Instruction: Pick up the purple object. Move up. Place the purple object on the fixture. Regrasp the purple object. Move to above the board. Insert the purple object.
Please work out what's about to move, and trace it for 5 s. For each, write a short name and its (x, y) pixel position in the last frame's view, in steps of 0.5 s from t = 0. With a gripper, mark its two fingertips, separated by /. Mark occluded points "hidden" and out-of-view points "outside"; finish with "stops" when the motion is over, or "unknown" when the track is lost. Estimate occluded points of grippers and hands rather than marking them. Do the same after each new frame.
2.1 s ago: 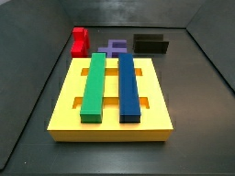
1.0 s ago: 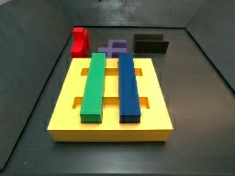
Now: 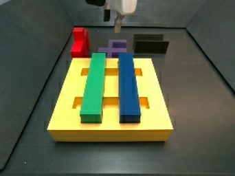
purple three-pronged block: (115, 52) (115, 52) (115, 52) (115, 52) (115, 52) (115, 52) (115, 51) (115, 50) (115, 49) (115, 48) (115, 43)
white two-finger robot gripper: (107, 21)/(117, 32) (105, 29)/(110, 41) (103, 38)/(102, 49) (101, 45)/(96, 57) (101, 47)/(96, 59) (103, 48)/(100, 60) (104, 49)/(103, 60) (104, 50)/(103, 58) (103, 49)/(103, 56) (103, 48)/(103, 55) (103, 43)/(103, 50)

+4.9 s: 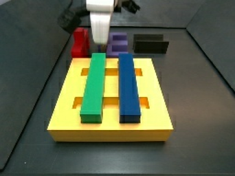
purple three-pronged block: (115, 45) (119, 37) (130, 30) (141, 29) (148, 27) (151, 25) (148, 23) (144, 21) (141, 21) (141, 27) (144, 29)
white two-finger robot gripper: (103, 45)/(103, 52) (106, 36)/(107, 42) (116, 29)/(117, 34) (125, 28)/(129, 33) (131, 27)/(136, 31) (134, 26)/(139, 29) (133, 24)/(141, 26) (131, 24)/(142, 24) (131, 24)/(144, 23) (135, 29)/(148, 28) (140, 29)/(152, 29)

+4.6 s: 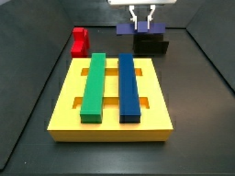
purple three-pronged block: (141, 29) (144, 30) (148, 30) (151, 32) (154, 35) stops
white two-finger robot gripper: (136, 30)/(148, 29) (141, 29)/(153, 29) (145, 28)/(157, 29) (150, 29)/(161, 30) (151, 32)/(164, 34) (145, 31)/(167, 34) (148, 26)/(172, 30) (151, 25)/(174, 30) (153, 23)/(174, 26) (153, 19)/(175, 19) (153, 16)/(177, 14)

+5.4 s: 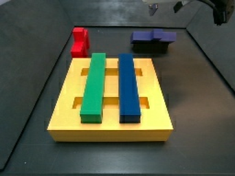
white two-finger robot gripper: (151, 16)/(175, 12) (149, 26)/(173, 24) (148, 32)/(171, 31) (146, 34)/(169, 33) (148, 35)/(166, 34) (150, 33)/(164, 33) outside outside outside outside outside

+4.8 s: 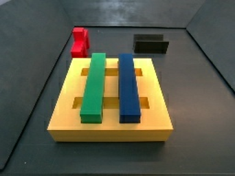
purple three-pronged block: hidden (125, 0) (111, 0) (115, 19) (119, 46) (122, 69) (115, 73) (112, 75) (112, 74) (114, 78) (113, 83)
white two-finger robot gripper: outside outside outside outside outside (111, 55)/(137, 55) (103, 61)/(128, 61) (100, 64)/(125, 64) (100, 63)/(125, 63) (103, 68)/(127, 68) (102, 73)/(126, 73)

